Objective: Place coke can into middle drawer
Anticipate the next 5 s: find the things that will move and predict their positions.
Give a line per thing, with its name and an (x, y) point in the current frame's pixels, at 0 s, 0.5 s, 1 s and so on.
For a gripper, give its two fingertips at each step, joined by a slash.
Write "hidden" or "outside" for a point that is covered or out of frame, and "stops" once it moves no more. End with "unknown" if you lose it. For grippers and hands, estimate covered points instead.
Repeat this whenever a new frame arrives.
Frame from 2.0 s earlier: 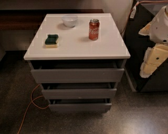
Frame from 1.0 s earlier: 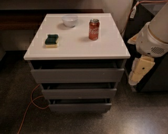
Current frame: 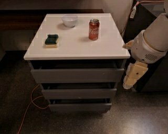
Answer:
robot gripper: (123, 47)/(125, 88) (111, 55)/(115, 95) (102, 63)/(105, 101) (93, 68)/(97, 105) (85, 72)/(90, 110) (82, 75)/(87, 112) (79, 78)/(84, 114) (79, 79)/(84, 115) (81, 81)/(85, 115) (82, 84)/(86, 116) (82, 86)/(85, 115)

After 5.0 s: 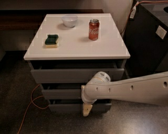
robot gripper: (82, 86)/(85, 115) (82, 85)/(83, 114) (81, 85)/(81, 112) (83, 84)/(82, 109) (84, 84)/(83, 108) (85, 84)/(83, 106) (85, 84)/(84, 104) (84, 87)/(84, 97) (84, 88)/(84, 94) stops

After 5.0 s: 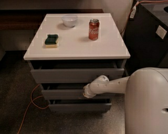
robot gripper: (84, 88)/(83, 94) (83, 88)/(83, 94) (83, 88)/(83, 94) (83, 88)/(83, 94) (83, 88)/(83, 94) (83, 88)/(83, 95) (83, 89)/(83, 96) (83, 89)/(82, 97) (83, 90)/(82, 104) (83, 91)/(81, 113) (83, 92)/(80, 110)

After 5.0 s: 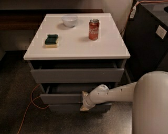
robot gripper: (83, 92)/(80, 110) (83, 92)/(81, 105) (83, 92)/(81, 104) (83, 92)/(81, 104) (83, 92)/(81, 104) (83, 92)/(81, 105) (83, 92)/(81, 112) (82, 92)/(82, 118) (82, 91)/(82, 116) (82, 89)/(82, 114) (82, 85)/(82, 110)

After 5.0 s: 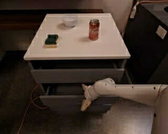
gray drawer: (79, 95) (79, 95) (79, 95) (79, 95) (79, 96) (79, 97) (79, 97) (79, 97) stops
robot gripper: (82, 85)/(82, 110) (83, 86)/(83, 106) (82, 91)/(82, 100) (82, 93)/(82, 100) (82, 95)/(81, 101) (82, 96)/(81, 103) (81, 97)/(81, 104) (81, 97)/(81, 104) (80, 98)/(80, 105) (79, 100)/(80, 107) (77, 99)/(78, 114)

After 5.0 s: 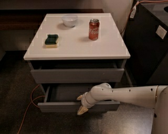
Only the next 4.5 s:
robot gripper: (77, 99)/(78, 114) (77, 91)/(79, 115) (78, 90)/(79, 109) (78, 92)/(79, 98) (80, 92)/(81, 94) (82, 92)/(82, 94) (82, 94)/(82, 96) (80, 97)/(80, 99) (79, 101)/(79, 102) (78, 104)/(78, 105)

